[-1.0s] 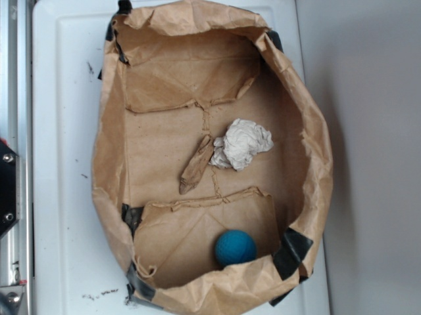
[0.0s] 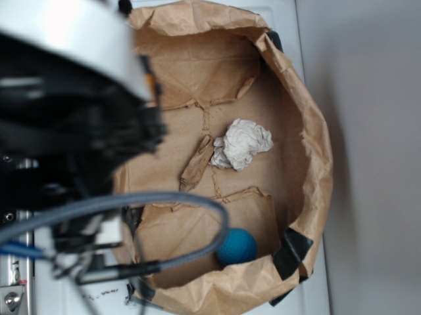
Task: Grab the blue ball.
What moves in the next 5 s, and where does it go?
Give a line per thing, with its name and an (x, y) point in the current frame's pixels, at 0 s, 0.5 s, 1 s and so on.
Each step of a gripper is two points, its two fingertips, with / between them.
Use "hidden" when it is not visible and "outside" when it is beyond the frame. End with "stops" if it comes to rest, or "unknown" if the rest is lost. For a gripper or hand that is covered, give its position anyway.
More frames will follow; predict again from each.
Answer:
blue ball: (236, 248) (236, 248) (236, 248) (236, 248) (236, 249) (236, 250) (238, 251) (246, 252) (255, 251) (251, 233) (230, 195)
black robot gripper: (122, 220)/(145, 148) (160, 213)/(193, 151) (199, 206)/(241, 155) (229, 204)/(278, 163) (224, 225)/(271, 190) (219, 245)/(264, 217) (219, 258)/(262, 235) (230, 259)/(267, 240) (240, 257)/(270, 239) (236, 239)/(264, 217) (212, 200)/(241, 169)

